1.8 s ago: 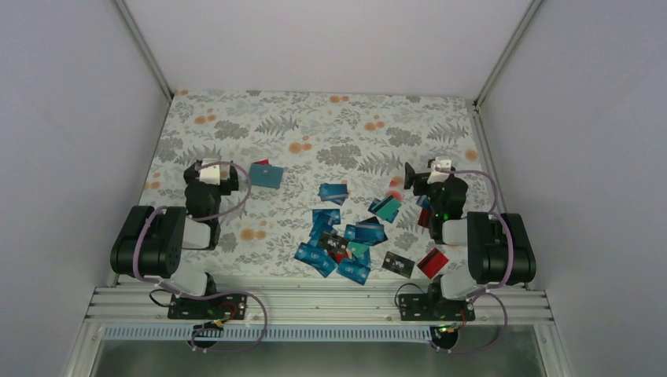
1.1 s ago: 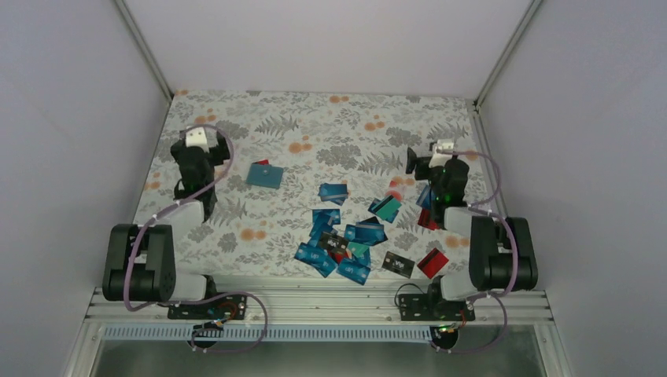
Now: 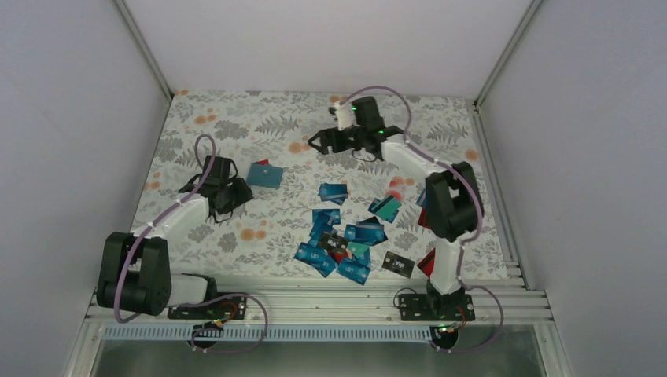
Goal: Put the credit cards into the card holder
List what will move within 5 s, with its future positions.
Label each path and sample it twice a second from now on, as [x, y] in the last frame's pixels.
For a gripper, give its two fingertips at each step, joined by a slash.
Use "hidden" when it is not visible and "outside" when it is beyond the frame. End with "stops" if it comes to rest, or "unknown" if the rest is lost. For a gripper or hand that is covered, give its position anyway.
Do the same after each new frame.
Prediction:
teal card holder: [265, 176] [265, 176] [264, 178] [265, 178] [266, 178] [267, 179] [271, 183] [274, 183] [275, 180] [281, 171] [285, 167]
robot's left gripper: [237, 199]/[251, 191] [246, 197]/[254, 191] [250, 186]/[257, 182] [252, 185]/[263, 181] [252, 188]/[265, 182] [258, 185]/[266, 182] [262, 187]/[272, 182] [267, 190]/[276, 186] [272, 188]/[273, 187] [277, 174]/[278, 174] [283, 173]/[285, 173]
robot's right gripper: [309, 143]/[328, 138] [271, 161]/[282, 156] [274, 179]/[281, 177] [277, 190]/[287, 187] [273, 180]/[284, 177] [278, 184]/[280, 184] [283, 191]/[284, 191] [285, 195]/[286, 196] [286, 195]/[287, 195] [286, 167]/[294, 167] [288, 165]/[297, 166]

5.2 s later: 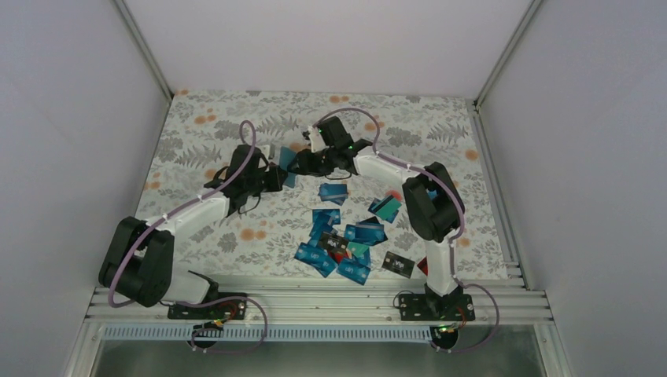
teal card holder: [287, 167] [286, 171] [280, 153] [284, 150] [284, 156] [295, 164] [295, 168] [291, 169] [289, 175] [285, 193] [281, 209]
robot's left gripper: [284, 174]/[286, 174] [283, 177]/[285, 177] [276, 160]/[279, 160] [281, 157]/[283, 157] [279, 164]/[282, 163] [289, 171]/[291, 171] [290, 175]/[292, 174] [287, 175]/[289, 175] [283, 179]/[285, 178] [258, 208]/[279, 203] [257, 205]/[286, 200]
robot's right gripper: [288, 169]/[297, 170] [291, 174]/[298, 175] [330, 176]/[339, 177] [320, 150]/[331, 149] [332, 163]/[350, 161] [334, 164]/[354, 163] [310, 176]/[327, 177] [301, 175]/[307, 176] [300, 176]/[301, 176] [296, 196]/[297, 196] [292, 196]/[293, 196]

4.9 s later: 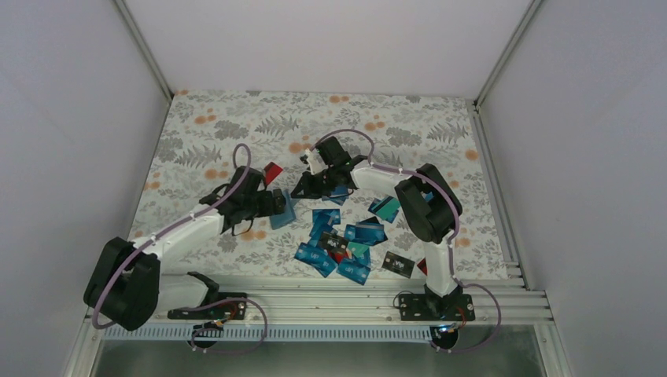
robot's left gripper: [257, 205]/[285, 200] [260, 205]/[289, 201] [257, 203]/[285, 200] [255, 203]/[282, 200] [260, 204]/[286, 202] [255, 204]/[281, 201] [249, 207]/[275, 205] [237, 211]/[263, 208] [235, 216]/[256, 210] [241, 214]/[261, 209] [244, 214]/[261, 210]
robot's right gripper: [292, 196]/[293, 196] [292, 194]/[293, 194] [293, 195]/[294, 195] [294, 195]/[295, 195] [294, 195]/[295, 195] [295, 197]/[296, 197] [296, 197]/[297, 197] [296, 193]/[297, 193] [301, 192]/[302, 192] [296, 185]/[307, 184] [276, 192]/[288, 189]

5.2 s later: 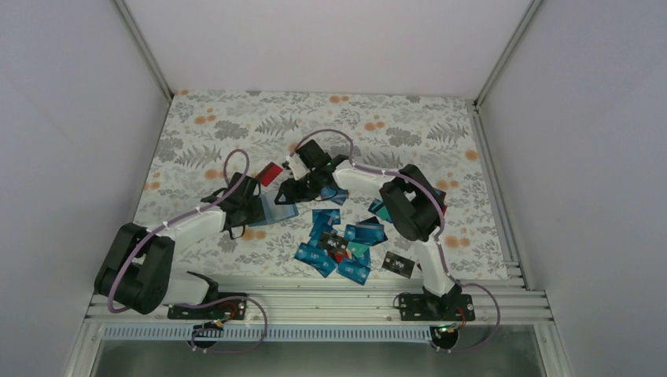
teal card holder: [272, 207] [272, 207] [272, 207] [271, 208] [271, 210] [276, 209] [283, 207] stops
robot's left gripper: [244, 214]/[261, 210] [246, 213]/[262, 210] [248, 214]/[263, 211] [248, 216]/[263, 212] [251, 216]/[262, 213] [254, 218]/[263, 215] [277, 214]/[283, 213] [277, 211]/[286, 209] [263, 214]/[270, 212] [261, 217]/[264, 217] [259, 212]/[263, 211]
robot's right gripper: [276, 202]/[287, 201] [272, 204]/[283, 203] [271, 203]/[282, 202] [270, 205]/[281, 205] [262, 206]/[271, 207] [259, 207]/[265, 209] [262, 200]/[268, 201] [272, 202]/[278, 204] [270, 204]/[276, 206] [268, 208]/[272, 209] [270, 213]/[272, 213]

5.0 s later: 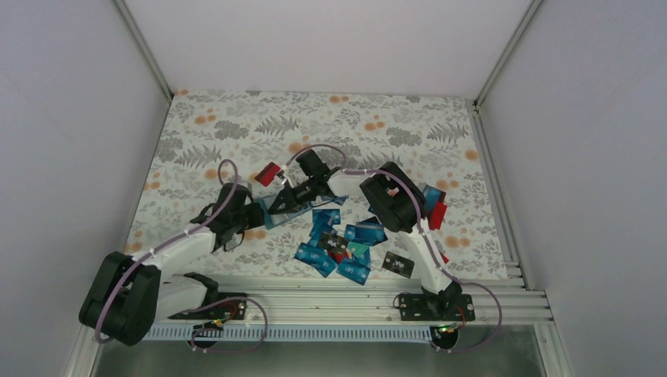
robot's left gripper: [259, 212]/[263, 211] [263, 192]/[269, 191] [272, 182]/[278, 181] [286, 179]/[292, 179] [323, 211]/[328, 213] [347, 247]/[351, 250] [345, 254]/[349, 257] [345, 263]/[350, 265] [348, 269]/[352, 271] [357, 259]/[360, 261] [361, 247]/[364, 248]
robot's right gripper: [270, 213]/[272, 213] [271, 213]/[274, 213] [273, 206]/[278, 206] [292, 213]/[299, 212] [340, 246]/[357, 248] [361, 276]/[378, 282] [359, 279]/[373, 286] [356, 276]/[369, 282] [356, 275]/[364, 280] [351, 267]/[358, 270] [345, 254]/[352, 256]

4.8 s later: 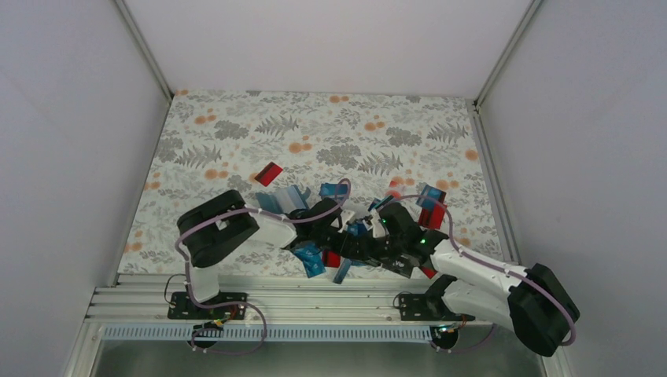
blue credit card: [305, 251] [305, 251] [306, 251] [309, 251] [310, 253] [312, 260] [311, 261] [312, 252] [321, 214] [325, 216] [327, 223]
robot's left gripper: [358, 250]/[361, 251] [353, 227]/[358, 229] [306, 231]/[317, 234] [290, 240]/[304, 244] [295, 241]/[308, 245] [300, 254]/[310, 257] [299, 256]/[302, 257] [303, 250]/[304, 250] [316, 204]/[316, 205] [323, 208]/[323, 208] [326, 213]/[326, 213]
robot's right gripper: [343, 255]/[349, 257] [343, 243]/[350, 245] [333, 246]/[345, 247] [311, 254]/[322, 254] [302, 266]/[313, 264] [307, 277]/[318, 275] [307, 275]/[318, 273] [310, 259]/[323, 257] [316, 220]/[331, 213] [318, 215]/[328, 203] [325, 222]/[327, 216]

